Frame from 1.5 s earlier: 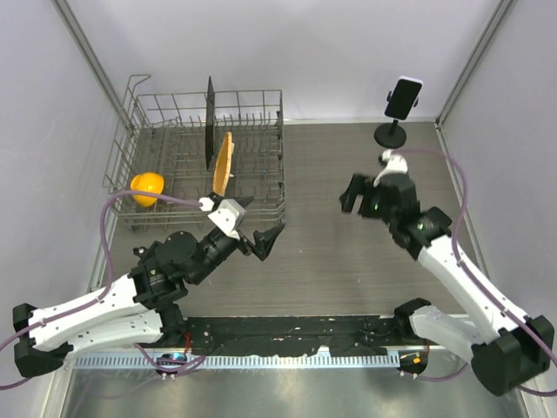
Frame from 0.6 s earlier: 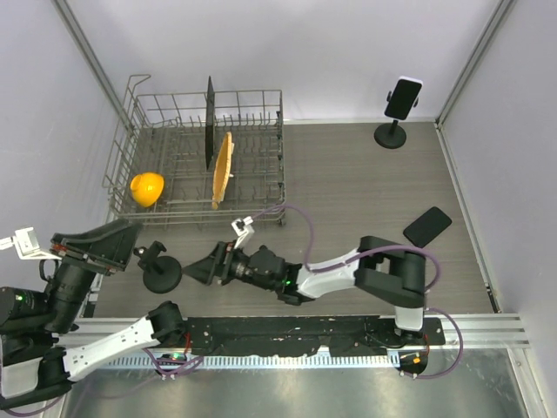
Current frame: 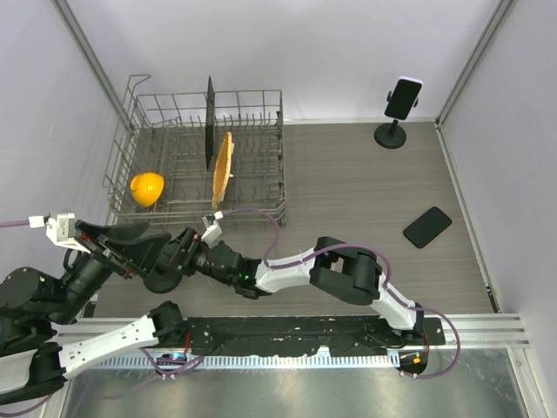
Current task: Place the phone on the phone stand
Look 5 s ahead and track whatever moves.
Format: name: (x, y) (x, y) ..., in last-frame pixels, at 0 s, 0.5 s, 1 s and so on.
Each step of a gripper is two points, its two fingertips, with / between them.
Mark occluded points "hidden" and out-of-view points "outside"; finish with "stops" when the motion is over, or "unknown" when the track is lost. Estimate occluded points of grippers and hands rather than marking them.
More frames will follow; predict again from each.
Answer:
black phone stand: (159, 269) (193, 271) (228, 272) (269, 266) (306, 258) stops
robot's left gripper: (151, 222)/(172, 232) (145, 220)/(167, 233) (166, 215)/(193, 229) (245, 199)/(273, 216) (269, 213)/(289, 233) (279, 218)/(296, 244) stops
robot's right gripper: (147, 253)/(161, 260) (143, 250)/(152, 256) (191, 253)/(197, 256) (295, 244)/(299, 248) (309, 238)/(313, 244) (311, 238)/(311, 246) (315, 242)/(326, 253) (337, 234)/(363, 238) (384, 192)/(413, 207) (433, 208)/(451, 231) (425, 219)/(440, 245)

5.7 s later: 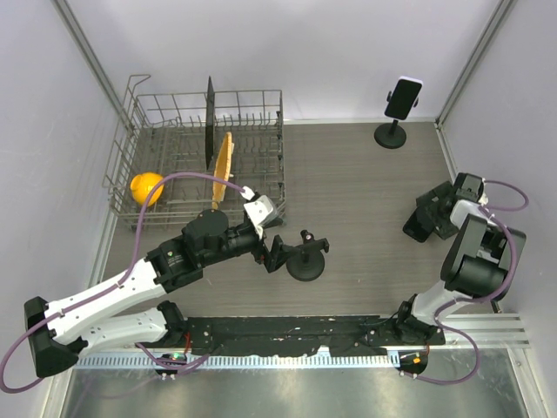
black phone: (425, 221) (423, 220) (421, 218) (413, 211) (387, 197) (343, 185) (326, 194) (321, 197) (316, 200) (318, 207) (331, 225)
robot's left gripper: (283, 222)/(300, 249) (288, 227)/(303, 254) (286, 224)/(302, 251) (280, 215)/(299, 240) (277, 163)/(303, 180) (291, 190)/(314, 206) (305, 200)/(321, 213) (303, 200)/(316, 210) (307, 206)/(309, 208) (299, 205)/(301, 207) (317, 229)/(317, 232)
robot's right gripper: (418, 207)/(434, 230) (413, 209)/(434, 228) (412, 210)/(431, 226) (406, 215)/(424, 232) (375, 174)/(394, 187) (339, 174)/(351, 190) (322, 181)/(332, 200) (319, 185)/(325, 206) (317, 187)/(323, 207) (330, 199)/(354, 204) (344, 228)/(364, 213)

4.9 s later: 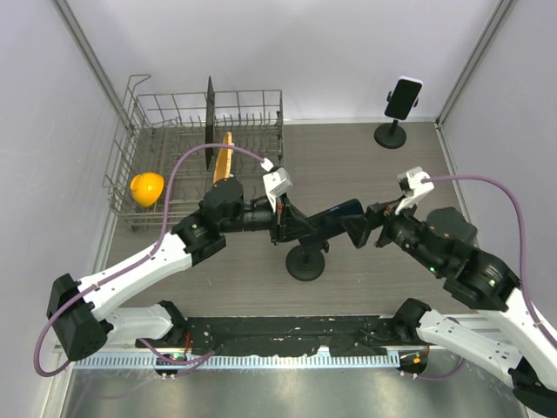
black phone: (330, 222) (334, 234) (337, 245) (334, 258) (334, 242) (329, 212) (320, 207) (321, 215) (321, 229) (323, 247) (322, 245)
robot's left gripper: (315, 225)/(316, 228) (316, 237)/(316, 240) (319, 244)/(319, 248) (319, 256)/(318, 260) (320, 228)/(318, 260) (303, 195)/(314, 218) (302, 193)/(304, 207) (307, 200)/(307, 201) (310, 216)/(310, 219) (315, 232)/(314, 235) (320, 219)/(317, 232)
robot's right gripper: (340, 218)/(365, 207) (345, 239)/(360, 222) (350, 246)/(367, 224) (329, 254)/(330, 250) (333, 241)/(335, 238) (336, 206)/(337, 205) (325, 203)/(324, 202) (325, 209)/(324, 206) (324, 229)/(336, 217) (315, 254)/(317, 251) (314, 254)/(315, 251)

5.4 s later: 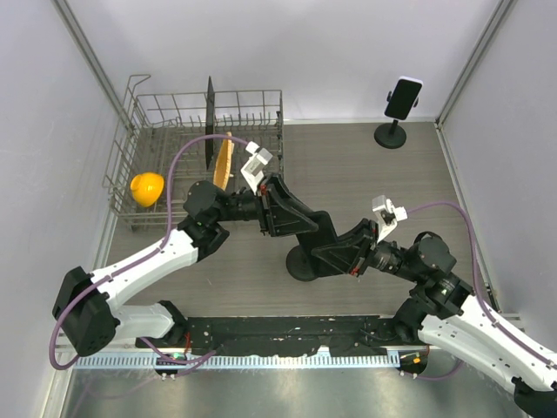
black phone: (321, 244) (316, 233) (316, 233) (314, 233) (309, 230) (301, 224) (294, 223) (291, 226) (285, 233) (289, 239) (305, 261)
robot's left gripper: (320, 220)/(318, 226) (319, 217)/(318, 223) (319, 217)/(317, 225) (319, 217)/(318, 220) (316, 216)/(316, 219) (300, 207)/(302, 210) (296, 199)/(298, 202) (296, 207)/(297, 210) (289, 218)/(290, 221) (289, 219)/(291, 223) (313, 250)/(313, 254)
robot's right gripper: (312, 248)/(313, 245) (307, 237)/(307, 234) (308, 238)/(309, 235) (306, 237)/(307, 234) (312, 239)/(325, 225) (329, 243)/(341, 240) (327, 246)/(339, 243) (324, 250)/(335, 245) (320, 250)/(329, 246) (323, 247)/(328, 244) (320, 247)/(324, 245)

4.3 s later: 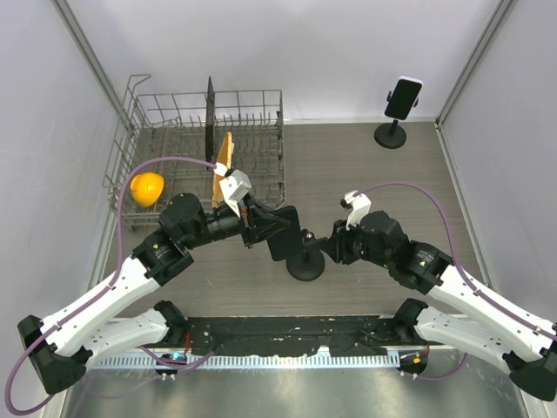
black phone: (284, 233) (300, 254) (323, 264) (329, 258) (322, 256) (320, 257) (318, 258) (317, 248) (310, 235) (299, 227) (300, 236)
black phone stand: (306, 258) (306, 258) (303, 263) (301, 271) (300, 271) (299, 271) (300, 268) (303, 261) (302, 254) (292, 243) (295, 244)
robot's left gripper: (288, 218)/(290, 221) (303, 240)/(303, 244) (335, 257)/(333, 260) (338, 250)/(336, 253) (331, 248)/(330, 251) (329, 249)/(327, 252) (325, 248)/(324, 251) (322, 234)/(324, 237) (313, 231)/(317, 233) (300, 210)/(303, 212) (298, 233)/(301, 236)
robot's right gripper: (322, 247)/(328, 245) (321, 246)/(325, 244) (318, 251)/(322, 248) (317, 253)/(320, 251) (316, 252)/(319, 250) (316, 252)/(319, 249) (317, 251)/(319, 249) (327, 241)/(330, 239) (327, 246)/(330, 245) (306, 256)/(307, 256) (321, 248)/(337, 241)

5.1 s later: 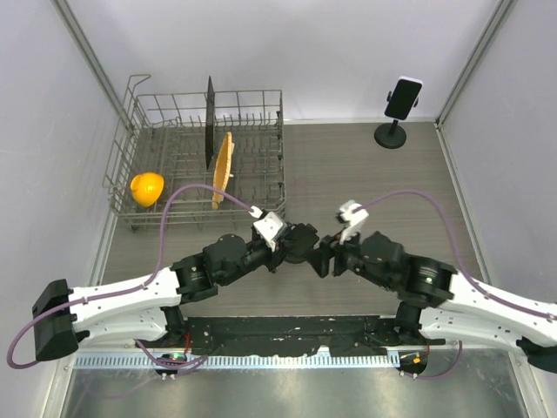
black phone: (300, 239) (291, 242) (282, 245) (279, 250) (278, 251) (277, 253) (277, 259) stops
black phone stand: (295, 244) (290, 249) (281, 260) (278, 267) (278, 269) (278, 270) stops
robot's left gripper: (295, 239)/(298, 242) (281, 240)/(284, 243) (279, 247)/(281, 250) (280, 250)/(282, 254) (279, 251)/(281, 255) (279, 250)/(281, 254) (281, 253)/(282, 256) (277, 243)/(284, 261) (252, 217)/(271, 242) (214, 205)/(242, 223) (213, 205)/(241, 222)
robot's right gripper: (303, 255)/(318, 245) (298, 257)/(314, 240) (293, 256)/(306, 241) (289, 265)/(294, 253) (287, 268)/(293, 256) (285, 265)/(288, 258) (285, 270)/(291, 259) (296, 265)/(309, 250) (282, 279)/(302, 262) (269, 269)/(298, 258) (262, 263)/(293, 255)

